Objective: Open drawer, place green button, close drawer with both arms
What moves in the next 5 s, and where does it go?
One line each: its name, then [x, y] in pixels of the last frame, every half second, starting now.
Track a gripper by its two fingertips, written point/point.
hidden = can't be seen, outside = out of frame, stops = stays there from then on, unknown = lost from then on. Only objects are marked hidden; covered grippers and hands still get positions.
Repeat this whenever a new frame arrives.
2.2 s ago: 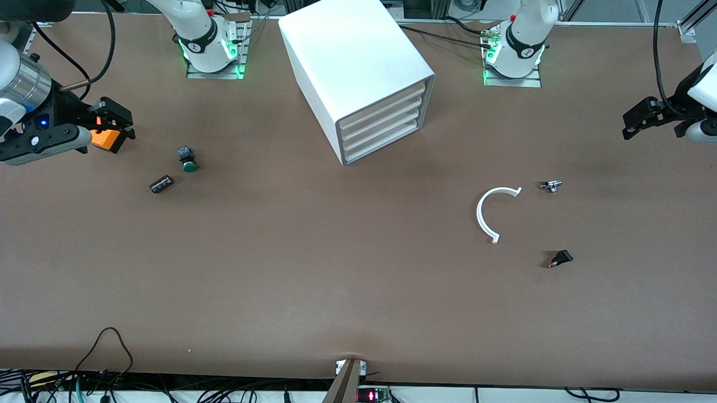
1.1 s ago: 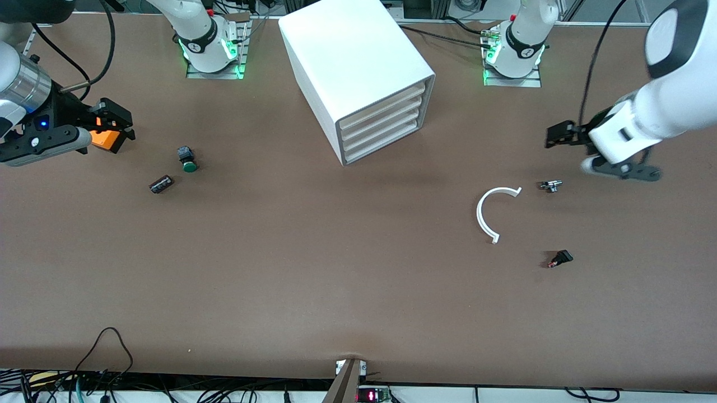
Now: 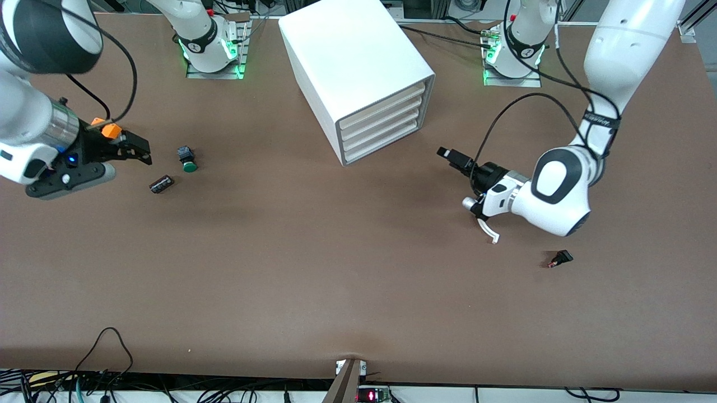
green push button: [187, 159] [187, 159] [187, 159] [187, 159] [187, 159] [187, 159] [181, 168] [163, 183] [167, 190] [185, 193] [196, 195]
white drawer: [378, 131] [378, 131] [378, 131] [378, 131] [378, 131] [378, 131] [379, 132] [382, 136] [384, 139] stops
robot's left gripper: [439, 150]/[450, 162] [400, 140]/[402, 153] [386, 139]/[386, 149] [372, 131]/[373, 139] [371, 132]/[371, 134] [371, 132]/[371, 134] [372, 136]/[373, 138] [377, 147]/[377, 149] [383, 163]/[384, 165] [390, 169]/[391, 173] [444, 181]/[452, 189]
robot's right gripper: [108, 175]/[148, 162] [124, 191]/[160, 177] [146, 183]/[177, 169] [171, 169]/[198, 157] [167, 163]/[192, 151] [178, 158]/[195, 149] [178, 163]/[189, 157] [158, 180]/[171, 174] [149, 187]/[164, 179] [173, 189]/[188, 183] [192, 184]/[208, 179]

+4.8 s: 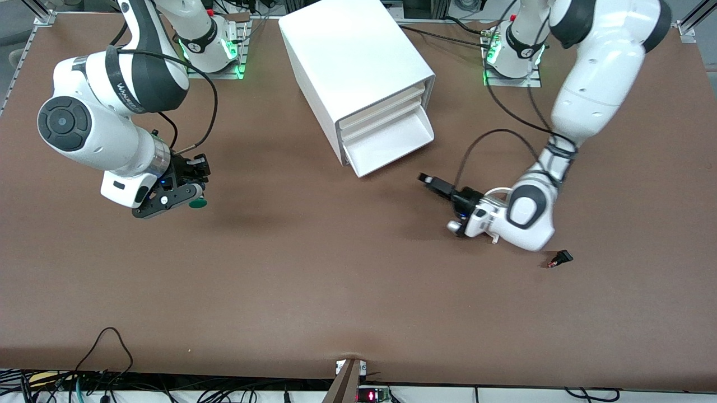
green push button: [196, 195] hidden hidden [379, 167] hidden hidden [381, 148] hidden hidden [381, 148] [381, 148]
robot's left gripper: [417, 176]/[422, 182] [488, 185]/[501, 197] [547, 183]/[570, 199] [597, 183]/[632, 201] [616, 169]/[657, 184] [619, 165]/[663, 176] [616, 137]/[664, 140] [620, 139]/[667, 140] [580, 151]/[624, 151] [474, 171]/[509, 162] [406, 184]/[434, 170]
robot's right gripper: [188, 185]/[204, 179] [244, 169]/[259, 165] [344, 160]/[359, 159] [380, 150]/[394, 151] [379, 143]/[392, 145] [377, 138]/[390, 141] [373, 136]/[392, 140] [363, 145]/[393, 152] [339, 186]/[373, 189] [276, 215]/[314, 216] [185, 227]/[224, 220]

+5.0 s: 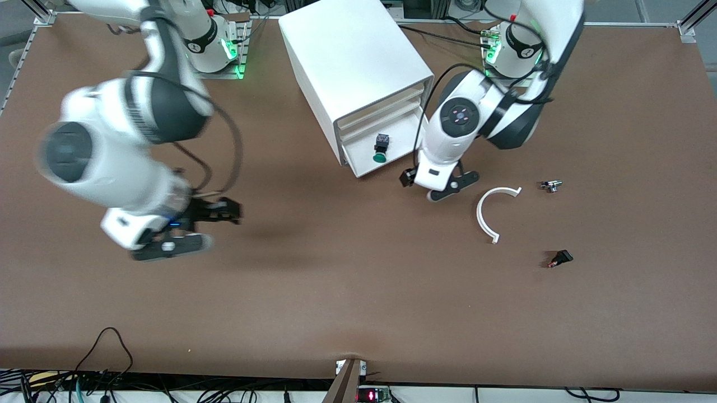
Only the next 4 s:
green push button: [381, 148] [381, 148] [375, 141] hidden [365, 131] stops
white drawer: [388, 143] [388, 143] [381, 135] stops
robot's left gripper: [409, 183]/[437, 169] [387, 176]/[411, 163] [366, 154]/[390, 143] [361, 148]/[385, 137] [378, 176]/[403, 164] [445, 193]/[474, 183] [531, 181]/[565, 173] [580, 165]/[620, 159] [602, 158]/[644, 156]
robot's right gripper: [193, 227]/[232, 220] [110, 183]/[150, 170] [99, 145]/[141, 130] [100, 157]/[142, 142] [95, 158]/[138, 144] [85, 158]/[129, 145] stops

